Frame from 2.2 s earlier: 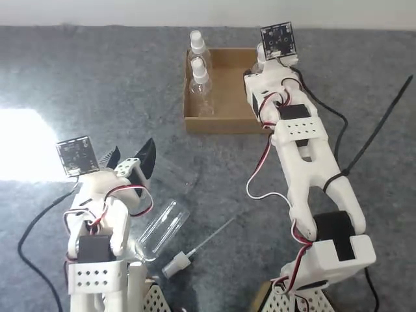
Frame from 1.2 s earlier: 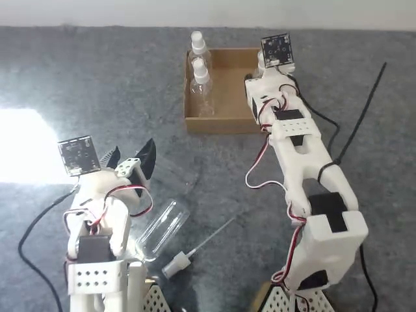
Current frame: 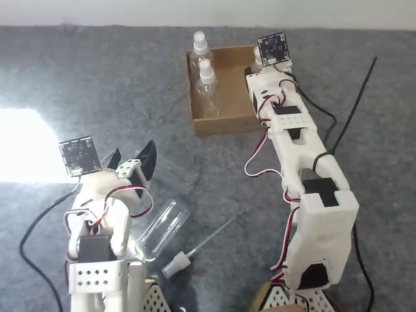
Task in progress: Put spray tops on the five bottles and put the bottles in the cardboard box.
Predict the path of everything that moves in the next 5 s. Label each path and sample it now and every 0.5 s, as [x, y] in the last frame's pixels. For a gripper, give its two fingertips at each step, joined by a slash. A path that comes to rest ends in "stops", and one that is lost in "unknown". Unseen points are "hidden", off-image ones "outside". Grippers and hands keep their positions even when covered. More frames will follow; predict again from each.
clear spray bottle with white top: [259, 77] [259, 77] [258, 80] [258, 83] [246, 82] [247, 89] stops
right gripper: [248, 66]/[270, 64] [248, 66]/[270, 64] [256, 64]/[278, 63] [263, 62]/[286, 62] [266, 62]/[290, 62] [270, 61]/[296, 61] [276, 58]/[304, 58] [277, 89]/[304, 88] [271, 90]/[296, 91] [265, 91]/[289, 93] [259, 92]/[281, 96]

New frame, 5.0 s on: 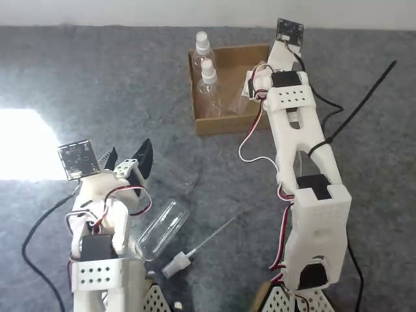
cardboard box: [237, 89] [237, 89] [237, 89] [237, 89] [237, 89] [233, 89] [228, 89] stops
right gripper: [259, 92]/[281, 96] [256, 99]/[278, 103] [288, 92]/[311, 97] [292, 100]/[313, 104] [301, 108]/[321, 111] [284, 108]/[305, 109] [274, 110]/[295, 110] [266, 108]/[287, 108] [251, 100]/[273, 99] [239, 96]/[260, 94] [232, 102]/[253, 100]

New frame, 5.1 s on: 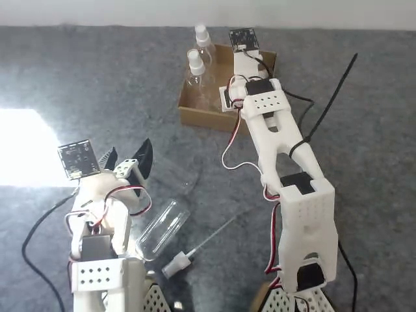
left gripper: [114, 147]/[149, 138] [114, 147]/[149, 138] [114, 147]/[149, 138] [114, 147]/[149, 138] [114, 147]/[149, 138] [114, 147]/[149, 138] [114, 147]/[149, 138] [92, 151]/[127, 138] [79, 153]/[106, 141] [90, 149]/[104, 144] [100, 150]/[105, 149]
right gripper: [231, 103]/[252, 101] [233, 102]/[253, 103] [230, 99]/[251, 101] [224, 98]/[249, 99] [226, 101]/[250, 103] [229, 101]/[252, 105] [229, 100]/[252, 105] [231, 101]/[252, 107] [235, 102]/[256, 107] [239, 101]/[263, 104] [244, 102]/[271, 104]

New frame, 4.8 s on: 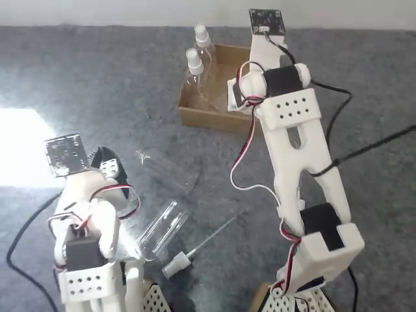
left gripper: [98, 147]/[103, 146] [104, 155]/[109, 154] [110, 163]/[115, 162] [112, 193]/[117, 191] [115, 202]/[120, 199] [120, 201]/[125, 198] stops
right gripper: [241, 101]/[267, 103] [249, 105]/[278, 105] [257, 109]/[288, 108] [261, 115]/[294, 113] [262, 117]/[296, 115] [253, 112]/[286, 110] [239, 105]/[270, 101] [225, 97]/[255, 92] [223, 89]/[251, 85] [226, 84]/[252, 84] [226, 83]/[250, 86]

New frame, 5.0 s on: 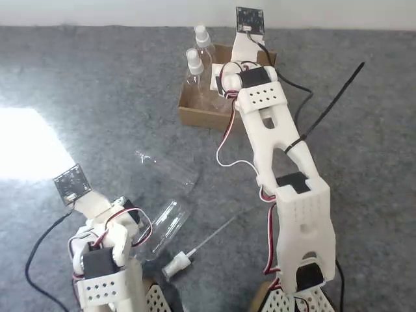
clear spray bottle with white top: [241, 91] [242, 91] [243, 92] [244, 92] [244, 92] [245, 91] [245, 89] [247, 81] [248, 72] [250, 64] [252, 54]
right gripper: [226, 83]/[250, 86] [229, 88]/[251, 93] [233, 90]/[253, 96] [233, 91]/[253, 96] [234, 92]/[252, 97] [235, 92]/[253, 96] [237, 89]/[255, 93] [238, 80]/[257, 84] [239, 72]/[259, 74] [240, 64]/[261, 65] [241, 57]/[264, 57]

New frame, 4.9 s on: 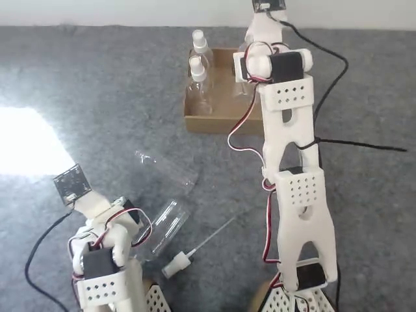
clear spray bottle with white top: [252, 60] [251, 31] [255, 10] [354, 47] [403, 153] [398, 162] [380, 104] [365, 77] [350, 50] [348, 53] [350, 64]
right gripper: [242, 62]/[264, 62] [233, 38]/[265, 34] [227, 21]/[274, 0] [317, 93]/[389, 61] [380, 183]/[415, 169] [364, 199]/[415, 185] [335, 135]/[415, 123] [330, 97]/[394, 87] [324, 58]/[372, 51] [326, 60]/[367, 55] [329, 71]/[367, 69]

